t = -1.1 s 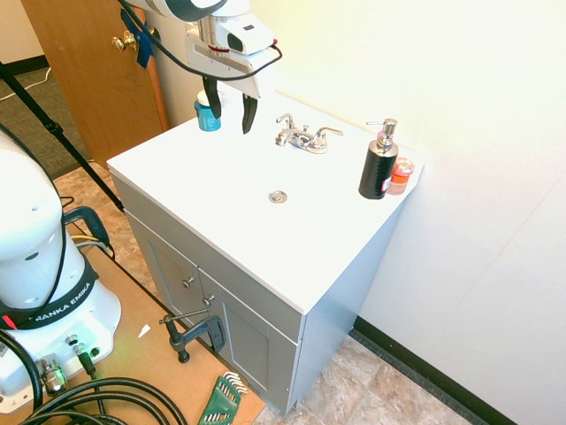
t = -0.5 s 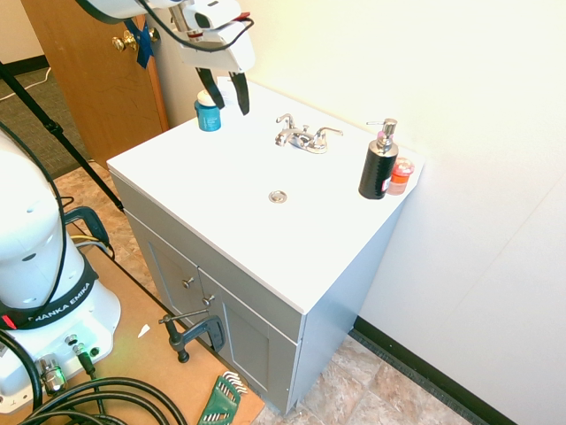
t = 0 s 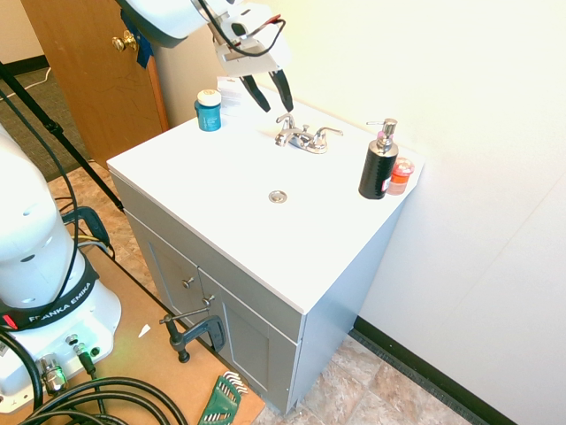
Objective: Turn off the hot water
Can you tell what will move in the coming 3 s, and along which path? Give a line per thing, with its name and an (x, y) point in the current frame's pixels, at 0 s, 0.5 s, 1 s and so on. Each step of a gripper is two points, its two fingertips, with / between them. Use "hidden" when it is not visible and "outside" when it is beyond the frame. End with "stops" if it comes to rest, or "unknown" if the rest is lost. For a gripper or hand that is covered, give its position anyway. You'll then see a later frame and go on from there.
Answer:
gripper: (289, 105)/(268, 104) (300, 111)/(280, 111) (291, 120)/(271, 120) (298, 128)/(278, 129) (303, 114)/(283, 116) (299, 108)/(279, 109) (286, 106)/(267, 105)

